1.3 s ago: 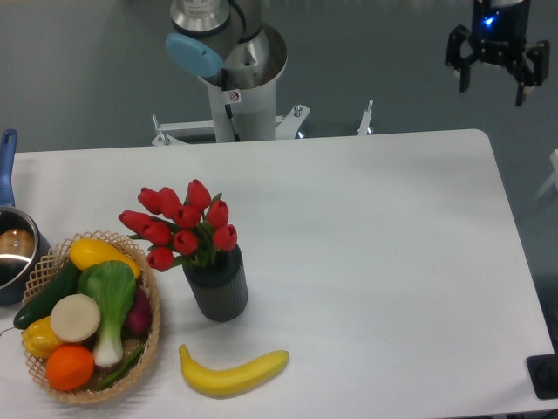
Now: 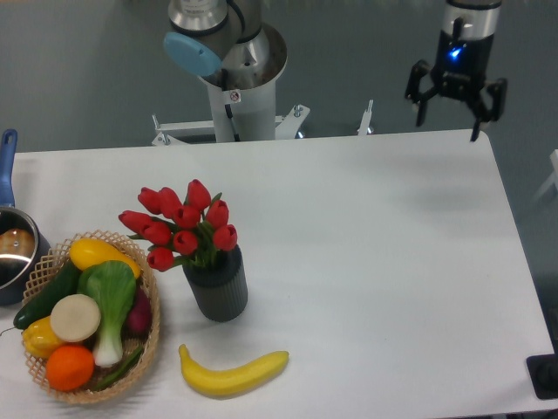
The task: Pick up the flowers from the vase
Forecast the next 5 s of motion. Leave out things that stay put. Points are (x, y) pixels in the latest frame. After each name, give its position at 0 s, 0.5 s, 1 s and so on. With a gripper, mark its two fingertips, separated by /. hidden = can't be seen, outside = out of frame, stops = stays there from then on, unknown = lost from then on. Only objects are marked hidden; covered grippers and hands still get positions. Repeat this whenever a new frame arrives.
gripper: (473, 137)/(422, 123) (423, 170)/(375, 153) (386, 186)/(339, 166) (338, 207)/(294, 180) (294, 225)/(256, 193) (253, 246)/(223, 209) (234, 251)/(205, 211) (224, 251)/(193, 210) (219, 256)/(189, 214) (210, 263)/(187, 229) (208, 260)/(192, 237)

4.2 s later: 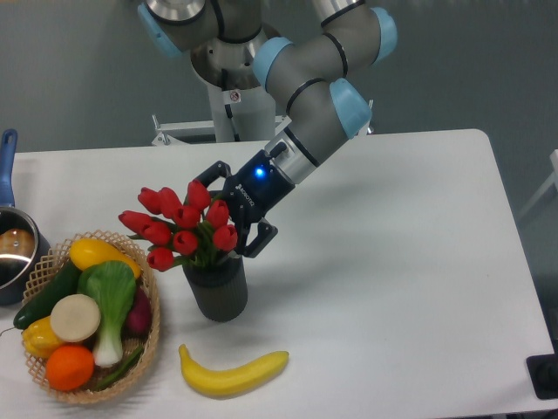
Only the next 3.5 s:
red tulip bouquet: (184, 233) (184, 235) (183, 238) (180, 227) (175, 212) (175, 188) (159, 149) (247, 134)
gripper: (216, 260)/(186, 218) (207, 262)/(187, 232) (210, 260)/(194, 237) (205, 254)/(191, 236) (199, 231)/(183, 213) (203, 209)/(185, 190) (187, 177)/(167, 157) (270, 160)/(245, 142)

